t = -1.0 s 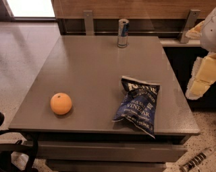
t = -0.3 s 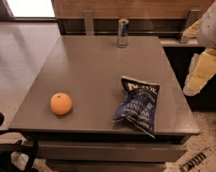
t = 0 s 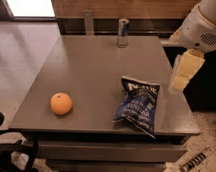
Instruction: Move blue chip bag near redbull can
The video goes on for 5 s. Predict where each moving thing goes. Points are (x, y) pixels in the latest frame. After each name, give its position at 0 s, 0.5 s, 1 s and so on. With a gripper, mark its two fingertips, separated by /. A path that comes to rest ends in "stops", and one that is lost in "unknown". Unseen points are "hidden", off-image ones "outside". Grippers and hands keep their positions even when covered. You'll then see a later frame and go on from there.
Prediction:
blue chip bag: (139, 104) (139, 104) (139, 104) (138, 104) (137, 105) (138, 104) (138, 103) (140, 100) (148, 94) (153, 72) (155, 55)
white gripper with yellow fingers: (174, 92)/(170, 40) (152, 99)/(156, 54) (138, 110)/(147, 69) (129, 118)/(141, 80) (125, 121)/(137, 85) (126, 116)/(134, 94) (126, 112)/(131, 100) (129, 108)/(133, 99) (137, 100)/(141, 91) (143, 77)/(145, 69) (145, 61)/(147, 53)

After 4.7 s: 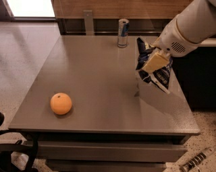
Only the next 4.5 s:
blue chip bag: (155, 64) (155, 51) (156, 37) (155, 37) (152, 32) (150, 28) (150, 29) (149, 32) stops
white gripper with yellow fingers: (144, 70)/(146, 61) (146, 56)/(147, 48) (147, 42)/(148, 35) (146, 42)/(147, 34) (143, 36)/(144, 30) (141, 32)/(143, 26) (141, 33)/(143, 27) (142, 35)/(143, 29) stops

